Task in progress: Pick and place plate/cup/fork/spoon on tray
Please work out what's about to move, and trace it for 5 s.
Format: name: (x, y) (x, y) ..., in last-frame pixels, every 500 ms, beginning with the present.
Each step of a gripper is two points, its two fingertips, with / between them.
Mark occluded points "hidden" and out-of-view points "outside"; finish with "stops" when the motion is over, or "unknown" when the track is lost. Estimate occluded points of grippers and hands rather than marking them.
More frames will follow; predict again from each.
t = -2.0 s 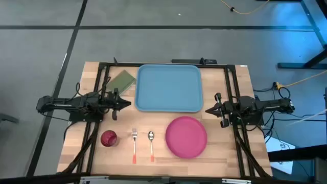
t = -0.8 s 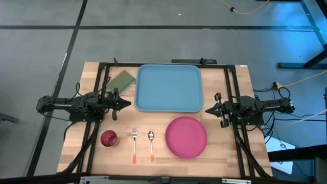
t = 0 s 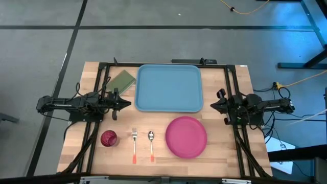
robot's left gripper: (132, 103)/(132, 104) (130, 97)/(130, 98) (112, 84)/(112, 85) (111, 84)/(111, 85) (125, 99)/(125, 100) (123, 103)/(122, 104) (128, 113)/(128, 114) (130, 114)/(130, 115) (135, 112)/(135, 113) (115, 133)/(115, 134) (113, 135)/(113, 135)

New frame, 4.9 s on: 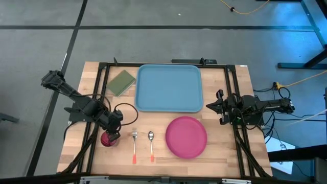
purple textured cup: (109, 139) (109, 139) hidden hidden hidden hidden hidden hidden (129, 113) stops
robot's left gripper: (116, 133)/(116, 133) (112, 138)/(112, 138) (115, 138)/(115, 138) (123, 128)/(123, 128) (129, 116)/(129, 116) (131, 107)/(131, 107) (139, 106)/(139, 106) (137, 103)/(138, 105) (129, 99)/(131, 104) (123, 104)/(125, 109) (123, 101)/(126, 105)

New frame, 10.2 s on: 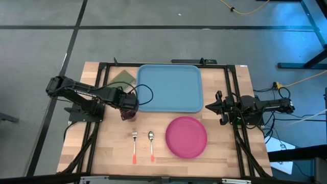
purple textured cup: (129, 113) (129, 113) (129, 113) (129, 112) (132, 112) (138, 103) (144, 92) (148, 82) (147, 74) stops
robot's left gripper: (126, 102)/(127, 106) (126, 102)/(128, 106) (127, 103)/(128, 107) (130, 104)/(131, 107) (131, 105)/(131, 105) (136, 99)/(136, 99) (143, 81)/(143, 81) (146, 77)/(147, 78) (142, 69)/(142, 69) stops

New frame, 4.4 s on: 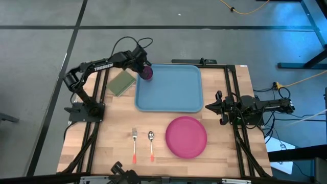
robot's left gripper: (143, 69)/(143, 69) (143, 68)/(144, 69) (144, 59)/(146, 62) (139, 86)/(140, 88) (127, 111)/(128, 112) (127, 108)/(128, 109) (127, 125)/(128, 126) (127, 124)/(128, 124) (127, 124)/(128, 125) (127, 125)/(128, 125) (128, 122)/(129, 122)
robot's right gripper: (206, 107)/(206, 107) (206, 108)/(206, 107) (206, 108)/(206, 107) (206, 110)/(206, 109) (208, 109)/(208, 108) (214, 111)/(214, 111) (211, 113)/(211, 112) (211, 113)/(211, 112) (211, 113)/(211, 112) (208, 109)/(208, 108) (217, 112)/(216, 112)

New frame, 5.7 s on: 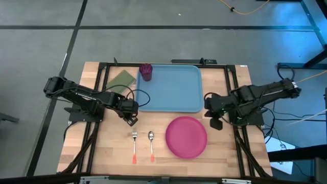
pink plate: (186, 137) (186, 137) (186, 137) (186, 137) (186, 137) (186, 137) (186, 137) (185, 138) (183, 130) (180, 115) (178, 105)
robot's right gripper: (205, 117)/(205, 117) (202, 123)/(202, 122) (196, 117)/(197, 113) (192, 119)/(193, 115) (192, 120)/(193, 116) (192, 120)/(192, 118) (188, 119)/(188, 117) (188, 118)/(188, 118) (185, 109)/(185, 109) (183, 98)/(183, 98) (184, 81)/(184, 80)

